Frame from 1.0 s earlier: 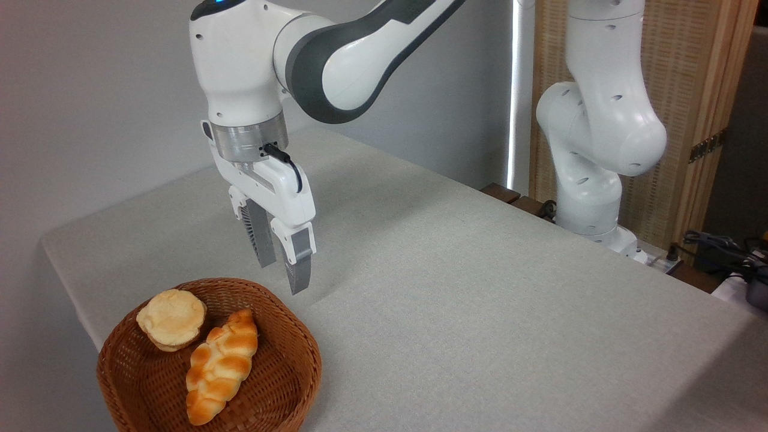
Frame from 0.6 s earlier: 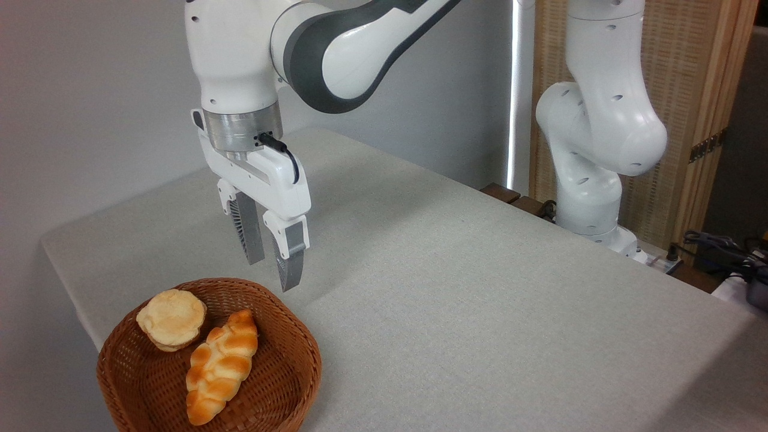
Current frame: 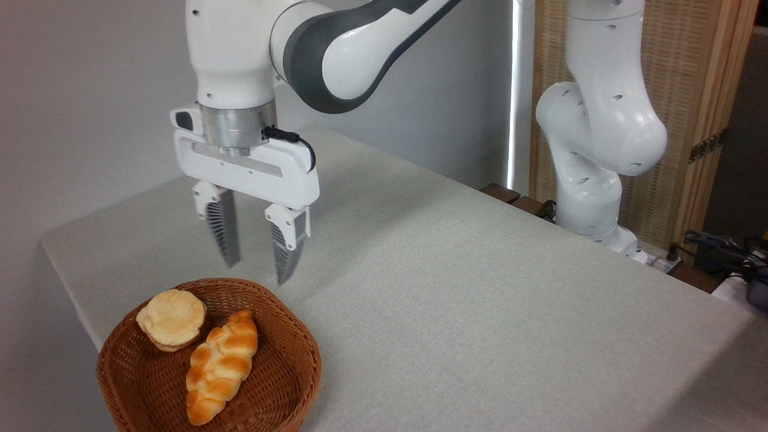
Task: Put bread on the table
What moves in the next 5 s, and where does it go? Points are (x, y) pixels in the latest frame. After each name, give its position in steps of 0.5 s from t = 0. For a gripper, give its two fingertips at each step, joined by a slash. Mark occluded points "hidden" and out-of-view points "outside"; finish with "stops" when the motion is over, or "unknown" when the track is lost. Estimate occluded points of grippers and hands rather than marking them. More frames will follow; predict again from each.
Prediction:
round pale bread bun: (172, 319) (172, 319) (172, 319) (174, 319) (177, 318) (178, 317) (178, 317) (171, 311) (201, 287) (276, 268) (304, 271)
robot gripper: (232, 266)/(282, 284) (143, 277)/(208, 299) (132, 304)/(194, 328) (137, 312)/(200, 332) (148, 315)/(209, 333) (151, 315)/(211, 332) (153, 314)/(208, 330) (151, 304)/(192, 320) (179, 279)/(218, 296) (257, 258)/(290, 274) (289, 257)/(317, 275)

